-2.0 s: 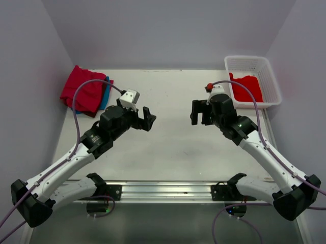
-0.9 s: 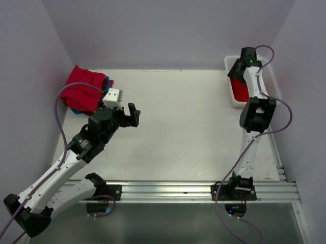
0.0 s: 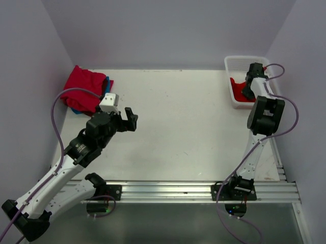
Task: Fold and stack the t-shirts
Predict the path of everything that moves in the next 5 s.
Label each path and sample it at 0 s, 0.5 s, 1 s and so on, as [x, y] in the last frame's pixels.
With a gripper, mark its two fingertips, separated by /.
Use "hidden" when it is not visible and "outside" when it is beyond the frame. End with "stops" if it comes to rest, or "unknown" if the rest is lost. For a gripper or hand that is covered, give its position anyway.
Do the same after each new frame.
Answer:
bright red t-shirt: [246, 91] [241, 55] [189, 103] [168, 135] [169, 141] stops
white plastic basket: [253, 82] [253, 90] stops
robot's left gripper: [118, 114]/[137, 115] [120, 116]/[139, 118] [110, 114]/[129, 113] [114, 114]/[133, 115] [157, 132]/[169, 145] [171, 148]/[178, 165] [167, 141]/[174, 154] [172, 130]/[181, 143] [176, 139]/[183, 151] [172, 145]/[177, 155] [173, 147]/[174, 149]
robot's right gripper: [248, 96]/[248, 97] [247, 61]/[248, 62] [188, 96]/[189, 96] [164, 129]/[175, 127] [192, 102]/[211, 104] [199, 110]/[218, 112] [209, 109]/[225, 111] [213, 110]/[223, 112] stops

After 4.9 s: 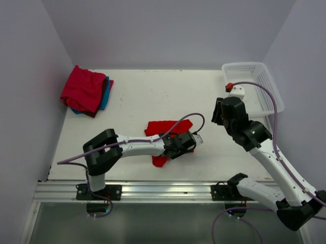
bright red t-shirt: [168, 140] [168, 138] [167, 135] [148, 131] [144, 133] [142, 133] [163, 120] [168, 131] [167, 135] [159, 132] [154, 133]
robot's left gripper: [172, 145]/[175, 151] [167, 137]/[167, 137] [143, 111]/[143, 111] [121, 116]/[121, 116] [120, 119]/[120, 119] [120, 118]/[120, 118] [119, 119]/[119, 119] [119, 119]/[119, 119] [114, 115]/[114, 115] [111, 103]/[111, 103] [104, 112]/[104, 112]
robot's right gripper: [215, 111]/[222, 112] [217, 112]/[222, 112] [211, 120]/[215, 120] [183, 128]/[188, 128] [165, 123]/[170, 123] [159, 120]/[159, 120] [183, 105]/[183, 105] [208, 108]/[208, 108] [208, 111]/[208, 111] [214, 113]/[214, 113] [206, 113]/[206, 113]

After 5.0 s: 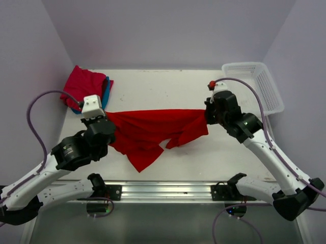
bright red t-shirt: [154, 133] [156, 135] [153, 128] [142, 126] [142, 126] [142, 126] [142, 126] [142, 125] [142, 123] [142, 121] [141, 119]
robot's left gripper: [104, 114]/[104, 114] [112, 116]/[112, 116] [117, 102]/[117, 102] [126, 101]/[138, 100] [138, 123]/[143, 124] [142, 133]/[147, 135] [142, 125]/[142, 125] [135, 103]/[135, 103] [136, 84]/[136, 84] [131, 78]/[147, 79] [132, 98]/[149, 98]
robot's right gripper: [206, 113]/[206, 113] [199, 113]/[199, 113] [200, 109]/[200, 109] [194, 106]/[210, 106] [195, 111]/[209, 111] [195, 111]/[209, 111] [195, 111]/[209, 111] [195, 111]/[209, 111] [195, 113]/[209, 113] [196, 116]/[210, 116] [185, 114]/[198, 114]

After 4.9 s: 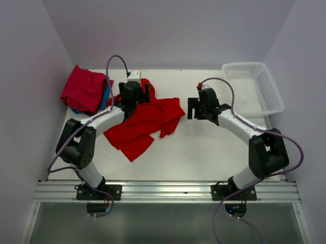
robot's left gripper: [130, 94]/[147, 93] [128, 108]/[145, 107] [123, 112]/[140, 111] [118, 112]/[136, 110] stops
robot's right gripper: [188, 115]/[202, 115] [167, 112]/[175, 113] [150, 120]/[157, 119] [158, 120]/[165, 119] [164, 123]/[168, 121] [168, 125]/[172, 124] [159, 127]/[164, 124] [160, 130]/[165, 128] [160, 124]/[165, 121] [162, 121]/[167, 119] [165, 122]/[165, 122]

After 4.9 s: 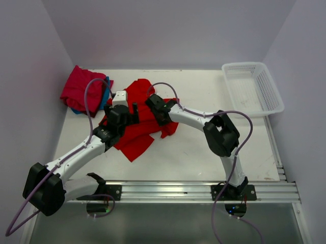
robot's left gripper: [117, 114]/[135, 112] [117, 114]/[135, 112] [118, 114]/[135, 112] [119, 114]/[136, 112] [135, 100]/[151, 100] [141, 79]/[150, 75] [140, 87]/[149, 80] [142, 94]/[149, 87] [143, 93]/[149, 87] [144, 91]/[148, 86] [144, 89]/[148, 84]
robot's right gripper: [164, 122]/[164, 122] [165, 119]/[168, 118] [165, 118]/[165, 118] [172, 108]/[172, 108] [194, 96]/[194, 96] [203, 101]/[203, 101] [204, 102]/[204, 102] stops

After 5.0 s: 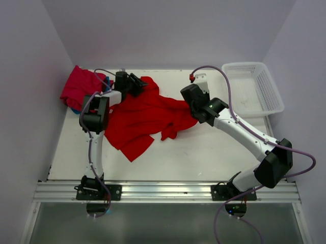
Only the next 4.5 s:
bright red t-shirt: [144, 117] [145, 117] [144, 116] [143, 112] [149, 113] [154, 115] [160, 108] [167, 86] [158, 78] [161, 114]
robot's left gripper: [144, 89]/[148, 83] [149, 87]/[150, 86] [150, 87]/[150, 87] [122, 51]/[122, 51] [103, 69]/[103, 69] [96, 73]/[96, 73] [127, 54]/[127, 54] [105, 31]/[105, 31] [68, 31]/[68, 31] [86, 26]/[86, 26]
robot's right gripper: [204, 104]/[204, 104] [203, 105]/[203, 105] [203, 107]/[203, 107] [208, 104]/[208, 104] [218, 94]/[218, 94] [222, 83]/[222, 83] [201, 63]/[201, 63] [230, 42]/[230, 42] [245, 42]/[245, 42] [229, 34]/[229, 34]

